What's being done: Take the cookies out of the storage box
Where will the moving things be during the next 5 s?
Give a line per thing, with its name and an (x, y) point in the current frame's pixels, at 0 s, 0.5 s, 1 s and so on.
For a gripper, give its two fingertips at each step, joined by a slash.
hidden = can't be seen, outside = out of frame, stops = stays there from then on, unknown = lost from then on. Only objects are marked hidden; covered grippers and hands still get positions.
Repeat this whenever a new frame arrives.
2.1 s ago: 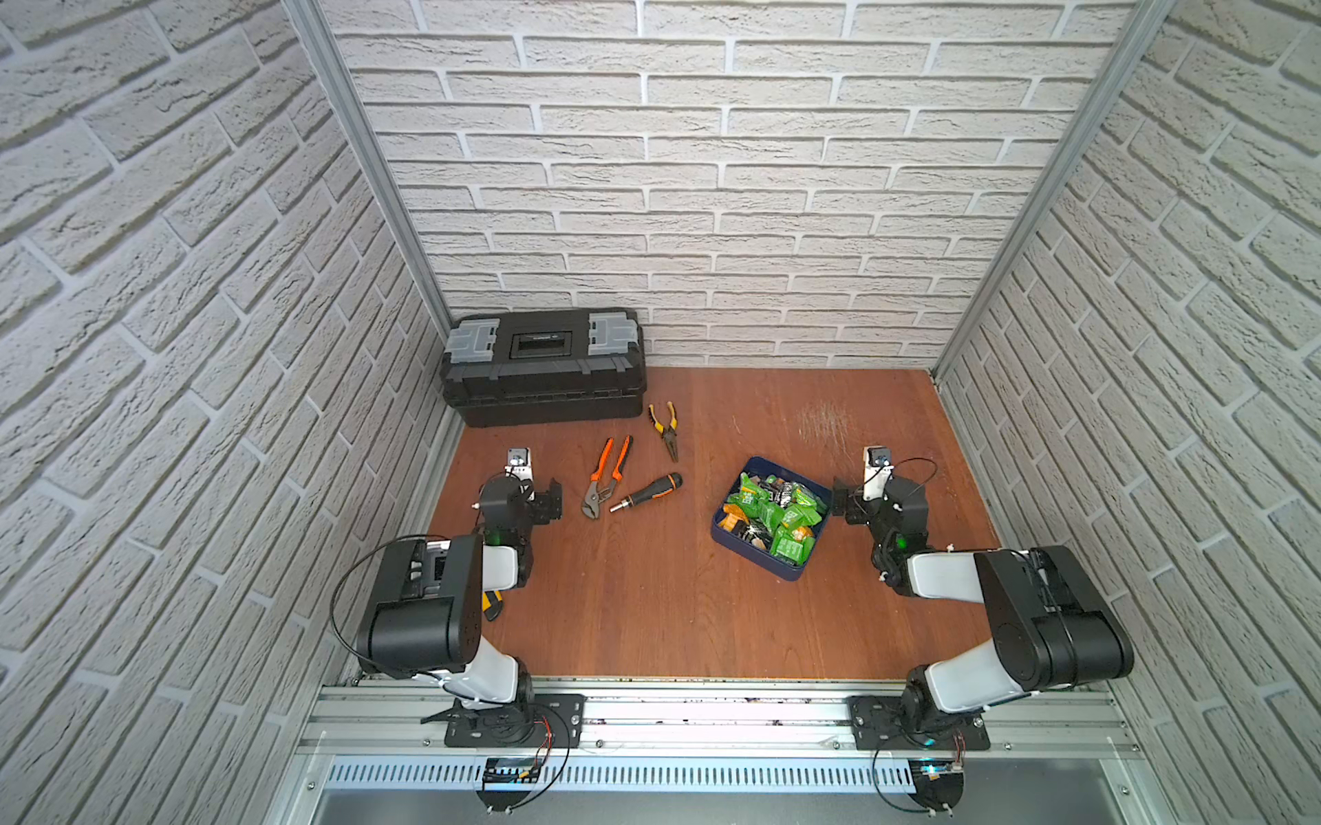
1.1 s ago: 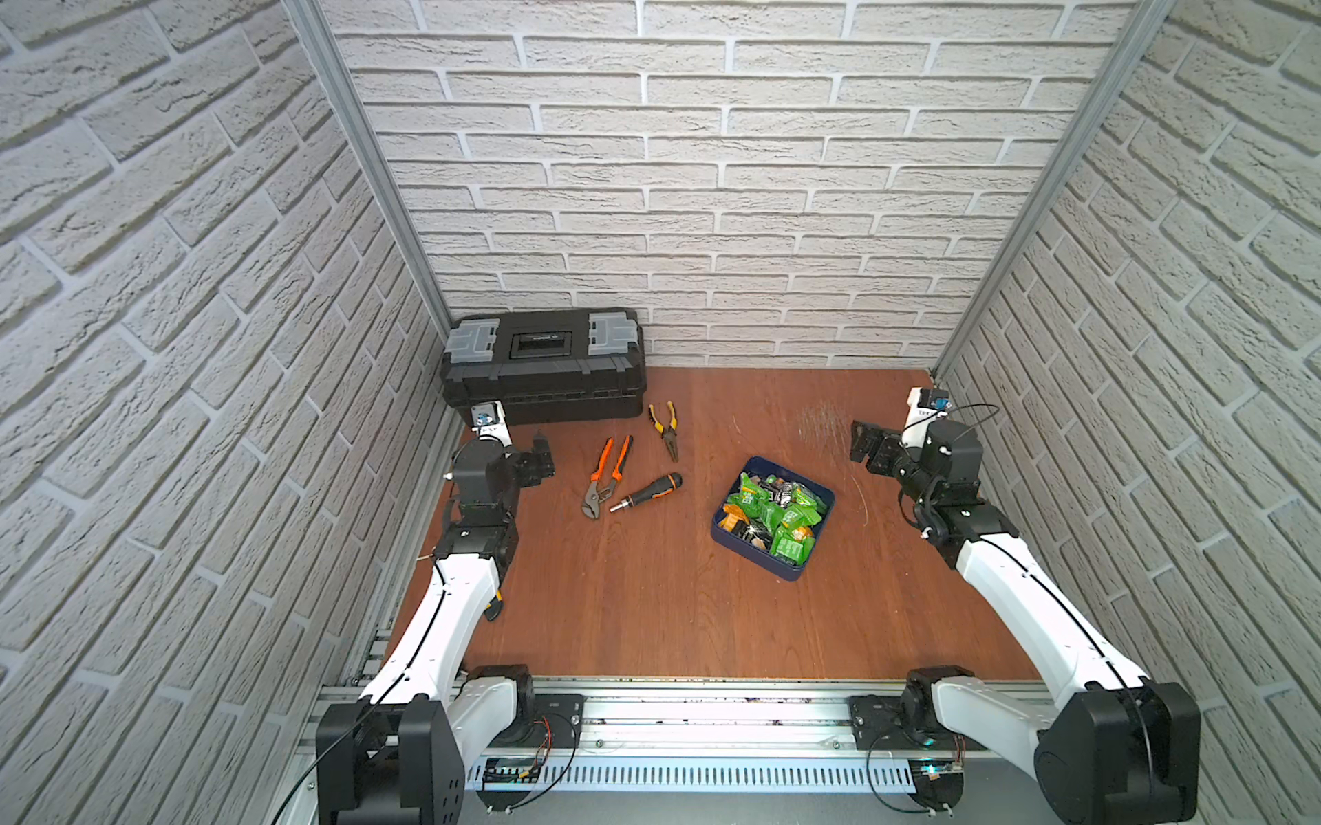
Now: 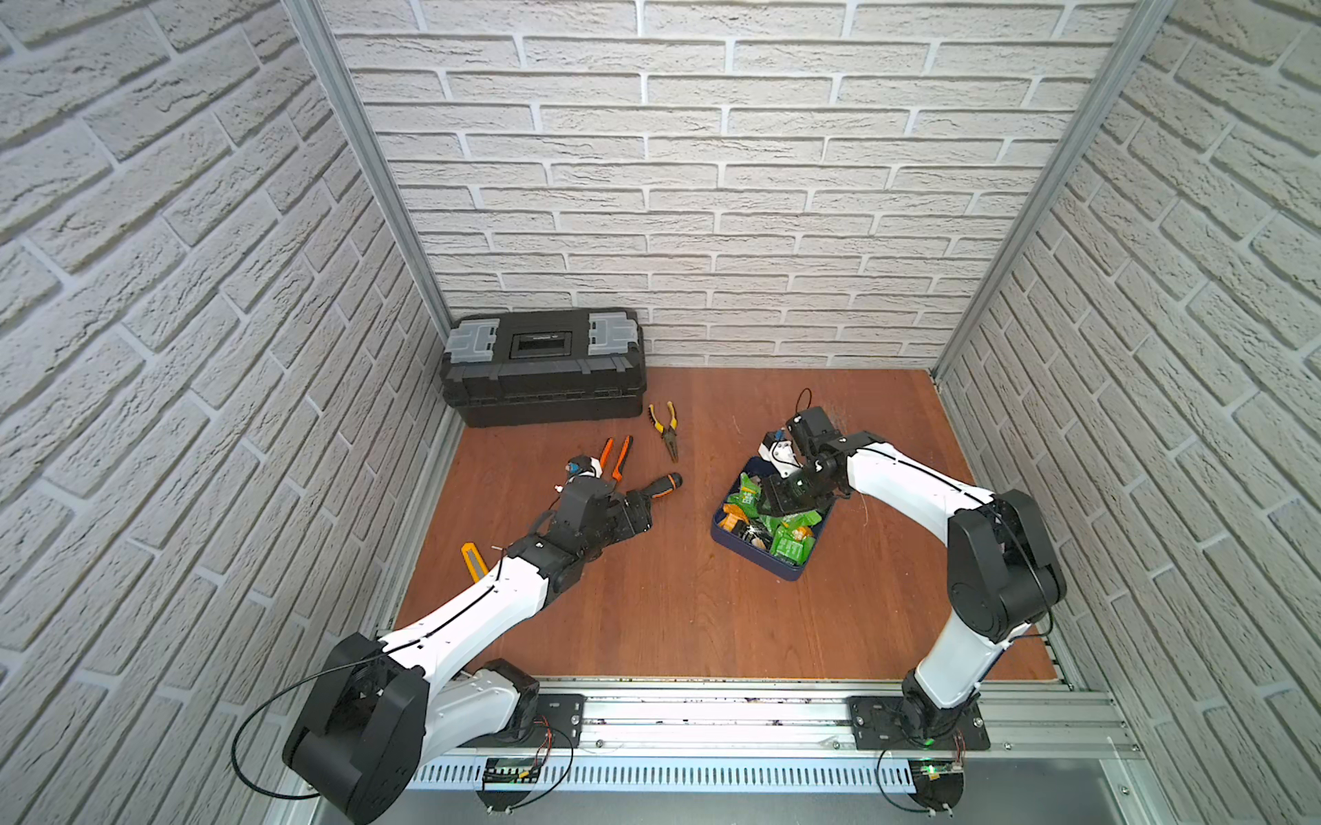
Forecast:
green cookie packet: (751, 497) (751, 497) (760, 497) (766, 495) (747, 493) (720, 485) (706, 472) (701, 466) (701, 464) (696, 471) (671, 512)
robot's left gripper: (607, 518)/(646, 498) (602, 519)/(640, 496) (601, 518)/(638, 493) (608, 509)/(639, 479) (623, 503)/(648, 472) (660, 480)/(680, 458) (675, 461)/(687, 443) (684, 450)/(688, 438) (681, 443)/(682, 440) (678, 453)/(678, 452) (631, 511)/(632, 511)
robot's right gripper: (758, 511)/(775, 508) (764, 507)/(771, 506) (775, 499)/(783, 499) (781, 504)/(789, 505) (742, 484)/(749, 487) (717, 475)/(722, 478) (704, 460)/(708, 465) (698, 457)/(701, 462) (697, 454)/(700, 459) (696, 459)/(710, 475) (739, 461)/(768, 477)

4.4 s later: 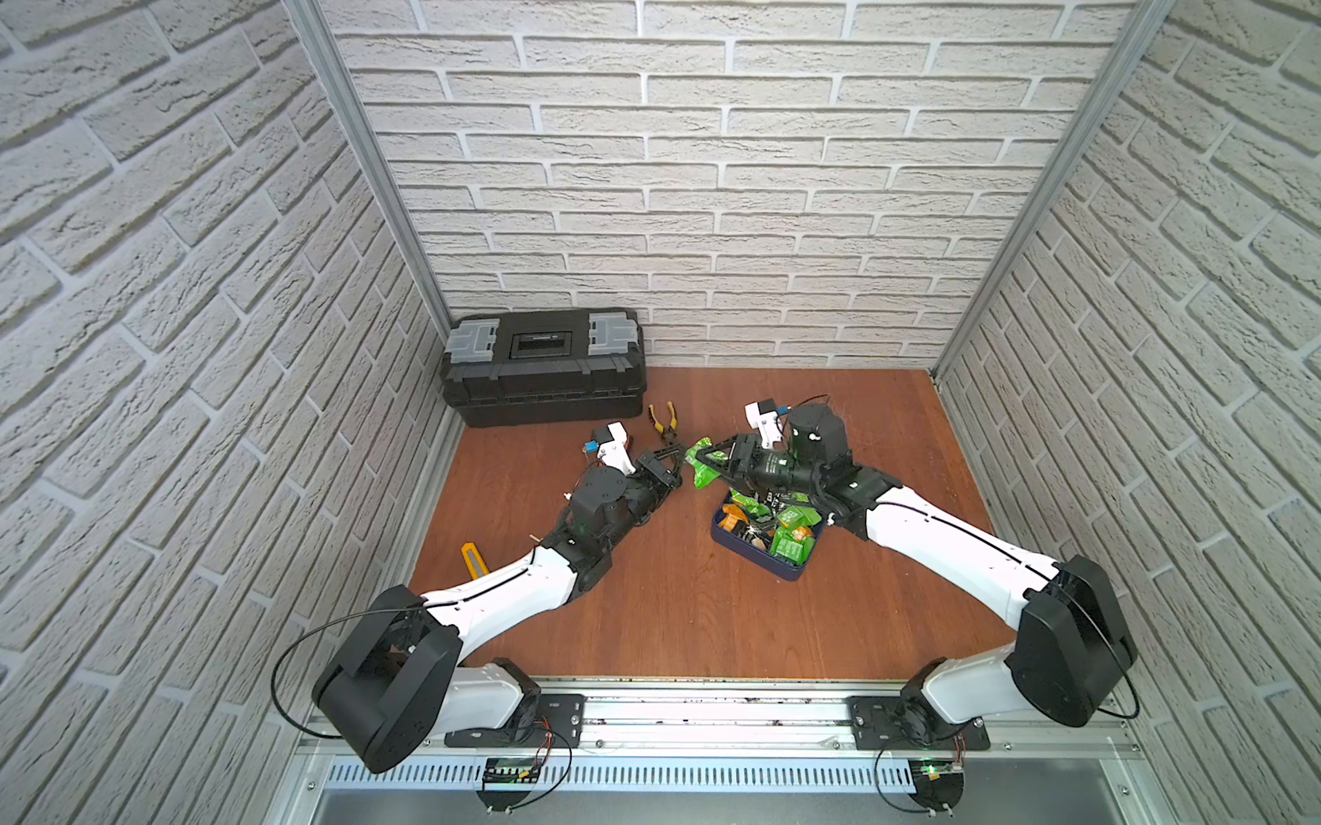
dark blue storage box: (772, 518) (772, 518) (772, 518) (772, 518) (772, 518) (772, 518) (772, 518) (772, 518) (799, 527) stops
green cookie packet: (704, 464) (676, 499) (656, 549) (647, 574) stops
green cookie packet: (755, 507) (755, 507) (755, 507) (755, 507) (755, 507) hidden hidden (757, 497) (783, 503) (753, 520) (680, 518)
black cookie packet: (780, 495) hidden hidden hidden hidden hidden hidden hidden (797, 518) hidden hidden
green cookie packet: (799, 516) (799, 516) (799, 516) (799, 516) (799, 516) (799, 516) (799, 516) (799, 516) (825, 523) hidden hidden
black cookie packet: hidden hidden (753, 485) (753, 485) (753, 485) hidden hidden hidden (776, 503) hidden hidden
robot's left gripper: (682, 449)/(683, 447) (636, 486)/(637, 485) (639, 533)/(640, 533) (642, 540)/(655, 542) (638, 500)/(669, 498) (668, 514)/(692, 501) (680, 517)/(701, 503) (706, 513)/(718, 505) (747, 507)/(758, 504) (701, 496)/(716, 491) (620, 513)/(635, 500)
robot's right gripper: (696, 457)/(705, 468) (725, 463)/(752, 481) (745, 474)/(776, 487) (748, 487)/(779, 498) (751, 500)/(783, 502) (736, 514)/(761, 502) (738, 508)/(748, 502) (750, 499)/(759, 496) (791, 507)/(799, 509) (765, 522)/(773, 525) (681, 518)/(688, 521)

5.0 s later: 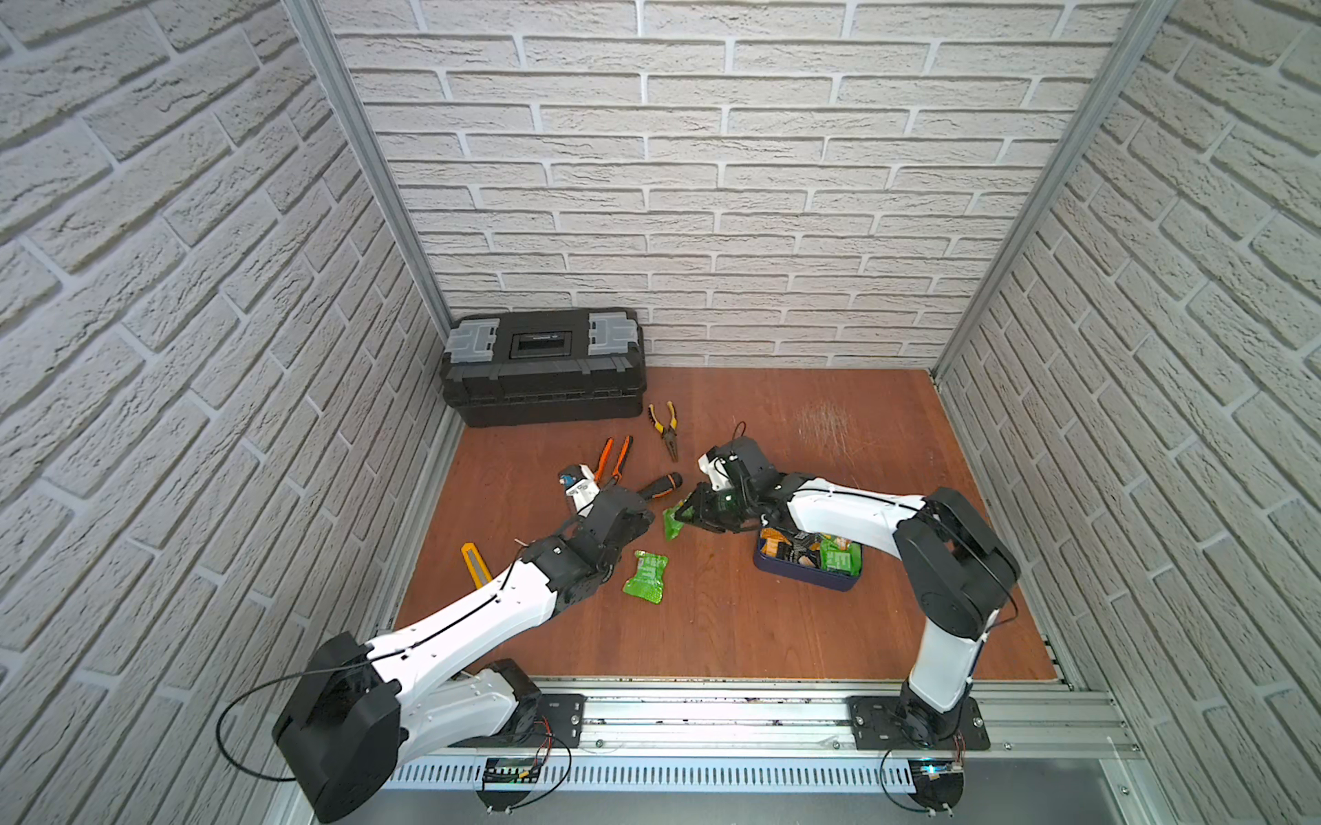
green cookie packet: (675, 518) (652, 534) stops
black cookie packet: hidden hidden (797, 518) (797, 518) (797, 518) (797, 518) (771, 503) (707, 527) (698, 532) stops
robot's left gripper: (617, 512)/(631, 500) (605, 514)/(623, 498) (659, 510)/(681, 499) (709, 497)/(733, 489) (703, 504)/(727, 495) (691, 508)/(714, 499) (661, 511)/(683, 499) (614, 518)/(634, 502) (611, 527)/(632, 511) (681, 493)/(708, 486) (698, 498)/(725, 494)
robot's right gripper: (676, 517)/(684, 520) (662, 528)/(682, 534) (755, 499)/(781, 501) (787, 515)/(822, 518) (782, 507)/(812, 508) (791, 508)/(813, 508) (777, 487)/(800, 487) (687, 523)/(707, 521) (681, 522)/(712, 519) (816, 492)/(848, 501) (847, 537)/(863, 542)

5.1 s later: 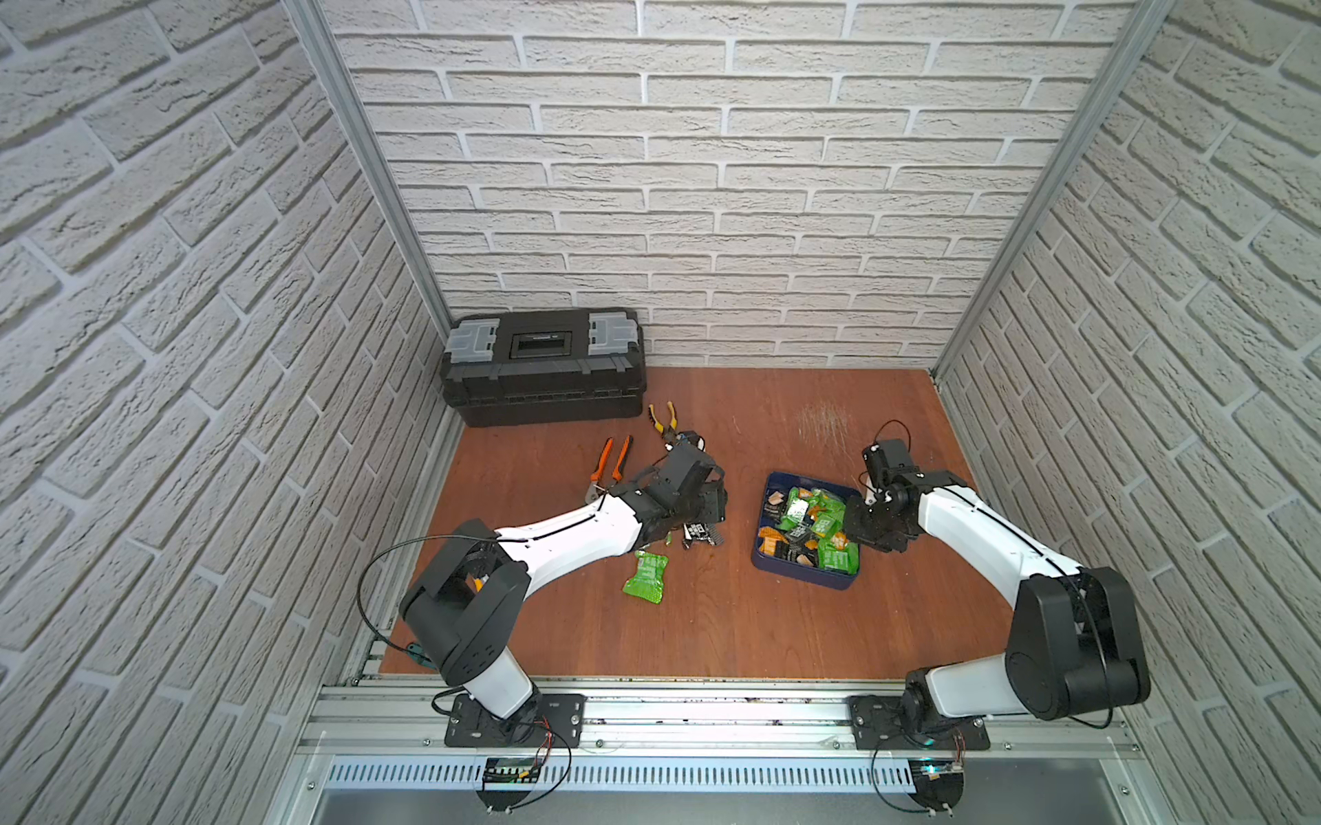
green cookie packet: (828, 522) (813, 512) (813, 509) (813, 509) (813, 509) (803, 501) hidden hidden hidden (700, 569) (700, 569)
robot's left gripper: (698, 499)/(726, 495) (735, 489)/(762, 492) (774, 502)/(805, 514) (791, 511)/(817, 521) (796, 518)/(813, 523) (798, 511)/(814, 515) (770, 492)/(786, 495) (700, 557)/(717, 562) (686, 569)/(704, 575) (696, 545)/(724, 554) (678, 514)/(705, 510)
robot's right gripper: (846, 536)/(860, 541) (826, 524)/(839, 527) (859, 519)/(879, 527) (862, 528)/(881, 536) (861, 526)/(881, 534) (860, 526)/(879, 535) (853, 524)/(872, 533) (847, 518)/(865, 527) (846, 515)/(864, 525) (804, 506)/(826, 514) (767, 498)/(793, 504)

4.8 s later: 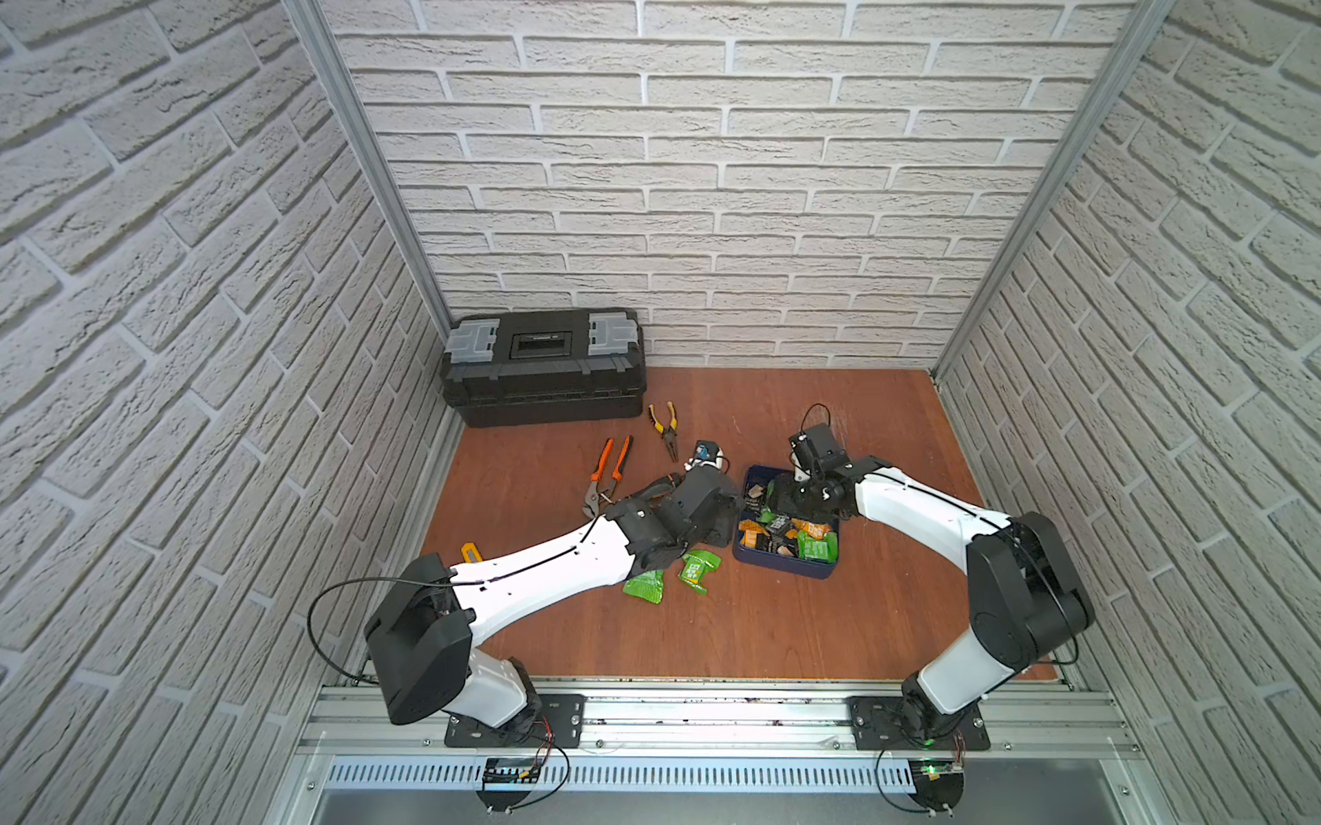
green cookie packet: (776, 503) (776, 503) (773, 503) (772, 501) (732, 496) (696, 491) (696, 491) (696, 491) hidden hidden hidden
robot's left gripper: (701, 505)/(731, 507) (673, 516)/(698, 510) (674, 515)/(698, 508) (675, 514)/(699, 507) (673, 512)/(697, 504) (658, 522)/(680, 512) (639, 527)/(660, 515) (633, 528)/(654, 515) (634, 525)/(654, 512) (655, 523)/(678, 512) (703, 508)/(728, 501)
robot's right gripper: (771, 503)/(795, 509) (766, 493)/(788, 498) (762, 486)/(785, 491) (760, 495)/(781, 498) (767, 495)/(783, 496) (768, 474)/(783, 476) (696, 480)/(711, 480) (688, 489)/(703, 489) (679, 483)/(704, 483) (715, 475)/(740, 474) (783, 506)/(811, 513)

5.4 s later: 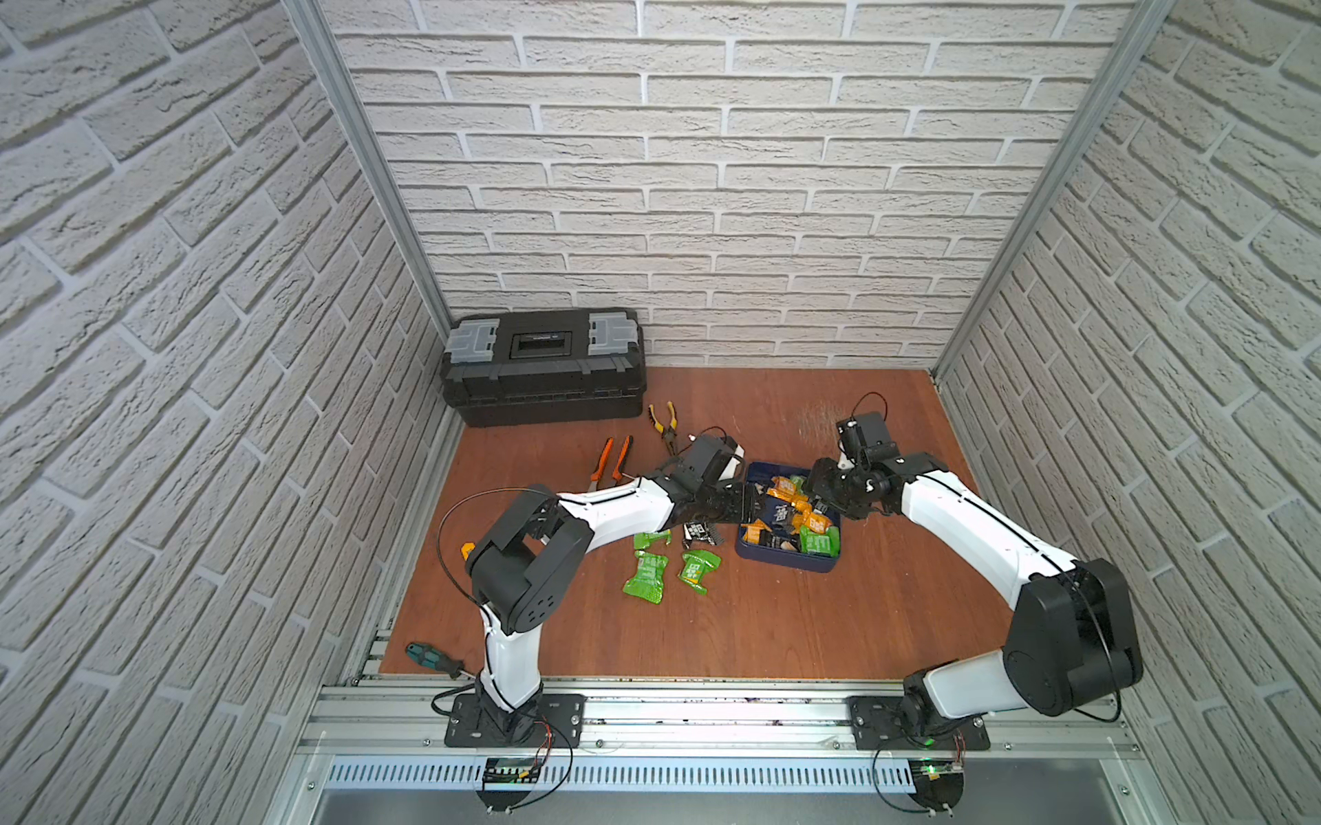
robot's left gripper: (708, 520)/(733, 513) (741, 510)/(765, 506) (751, 523)/(775, 521) (729, 511)/(755, 507) (685, 507)/(710, 498) (674, 508)/(700, 497) (657, 510)/(682, 498) (650, 510)/(676, 497) stops
robot's right gripper: (782, 504)/(807, 516) (801, 487)/(826, 501) (805, 496)/(830, 509) (781, 503)/(801, 514) (765, 500)/(784, 510) (760, 497)/(774, 505) (765, 497)/(772, 501) (766, 496)/(771, 499) (775, 492)/(780, 495) (786, 489)/(792, 492) (731, 482)/(738, 483)

